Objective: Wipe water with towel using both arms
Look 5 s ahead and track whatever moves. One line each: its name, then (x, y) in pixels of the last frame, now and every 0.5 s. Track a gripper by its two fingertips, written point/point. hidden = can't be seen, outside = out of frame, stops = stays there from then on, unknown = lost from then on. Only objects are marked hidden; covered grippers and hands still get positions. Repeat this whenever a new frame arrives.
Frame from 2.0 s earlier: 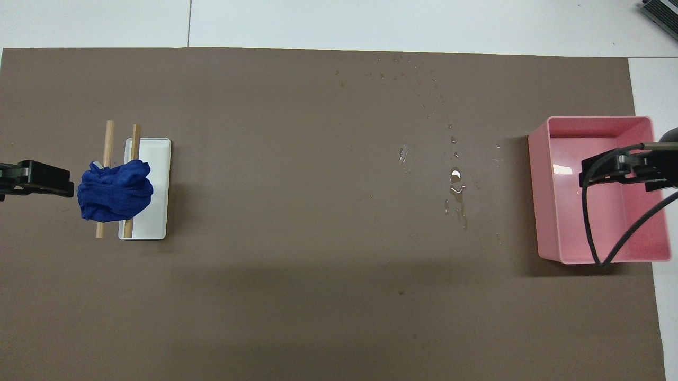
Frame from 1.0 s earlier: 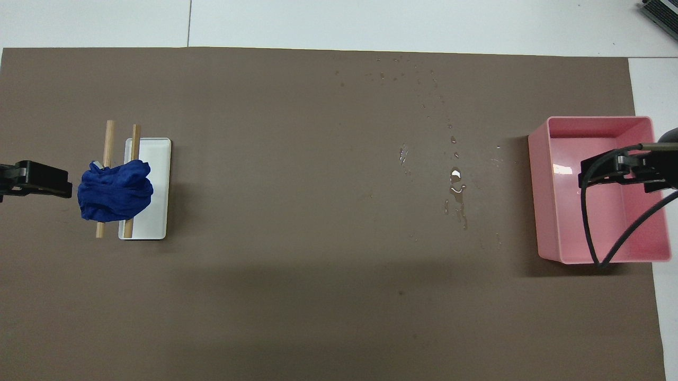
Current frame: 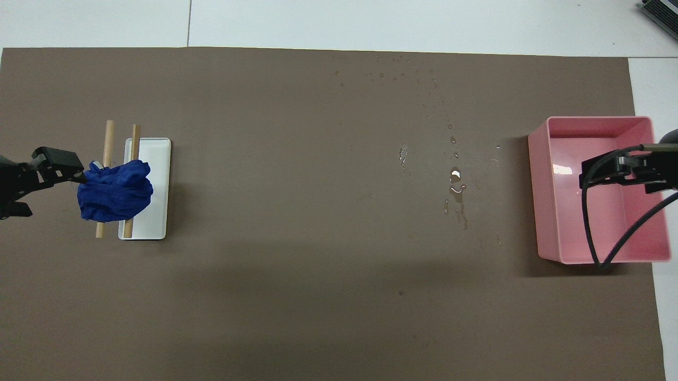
blue towel: (115, 190) (115, 190) (115, 190) (115, 190) (122, 190) (133, 189) (172, 186) (267, 187) (331, 188) (368, 177) (376, 177)
robot's left gripper: (68, 178)/(27, 218) (70, 167)/(60, 215) (86, 160)/(87, 205) (96, 162)/(96, 206) (107, 168)/(106, 200) (116, 182)/(115, 196) (156, 167)/(156, 179) (256, 172)/(258, 185) (331, 184)/(335, 197) (352, 170)/(358, 183) (359, 174)/(365, 188)
robot's right gripper: (644, 186)/(582, 182) (643, 186)/(581, 182) (642, 187)/(580, 183) (642, 187)/(580, 183) (642, 187)/(580, 182) (642, 186)/(580, 181) (641, 188)/(579, 181) (619, 191)/(560, 175) (518, 203)/(475, 160) (445, 206)/(421, 148) (404, 200)/(386, 141)

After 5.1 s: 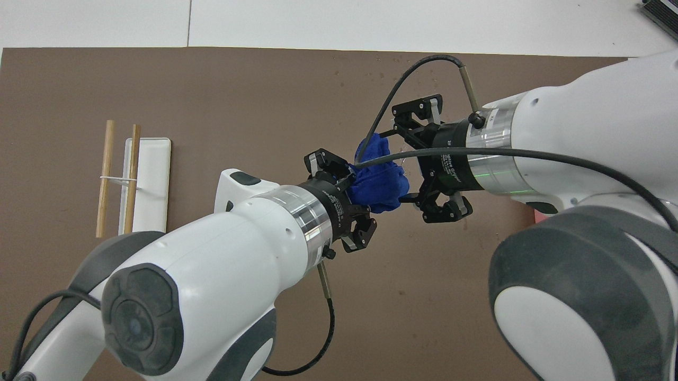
blue towel: (376, 177) (378, 178) (379, 180) (374, 179) (372, 178) (419, 170) (455, 131) (443, 113) (442, 131) (454, 166) (469, 212)
robot's left gripper: (359, 174)/(365, 188) (361, 172)/(368, 186) (366, 173)/(372, 187) (364, 172)/(370, 185) (295, 137)/(317, 182) (183, 125)/(192, 179) (91, 143)/(71, 193) (75, 166)/(26, 194) (73, 155)/(16, 175) (80, 164)/(22, 182) (75, 176)/(16, 188)
robot's right gripper: (403, 197)/(386, 139) (397, 195)/(382, 143) (391, 187)/(383, 154) (389, 177)/(386, 166) (395, 172)/(393, 165) (450, 148)/(447, 142) (466, 102)/(462, 98) (450, 94)/(447, 91) (453, 130)/(450, 127) (467, 175)/(464, 172) (481, 215)/(477, 212)

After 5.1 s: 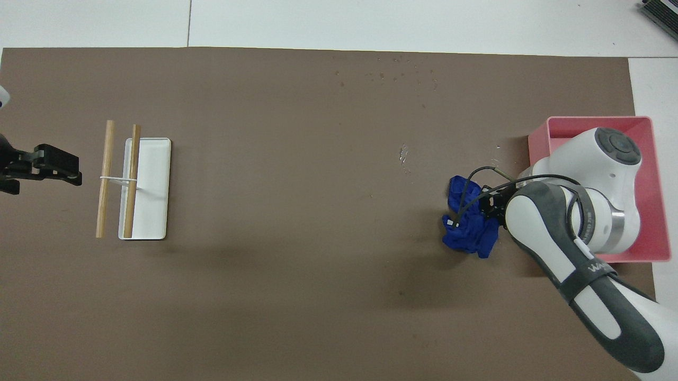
blue towel: (471, 218) (517, 225) (558, 221) (607, 227) (626, 234) (607, 234) (594, 232) stops
robot's right gripper: (483, 220)/(479, 217) (519, 221)/(514, 217) (578, 207)/(573, 204) (629, 206)/(623, 204) (641, 222)/(636, 221) (646, 220)/(624, 216) (676, 206)/(625, 199) (631, 195)/(574, 188) (633, 178)/(574, 173) (632, 182)/(573, 177) (641, 190)/(582, 183)

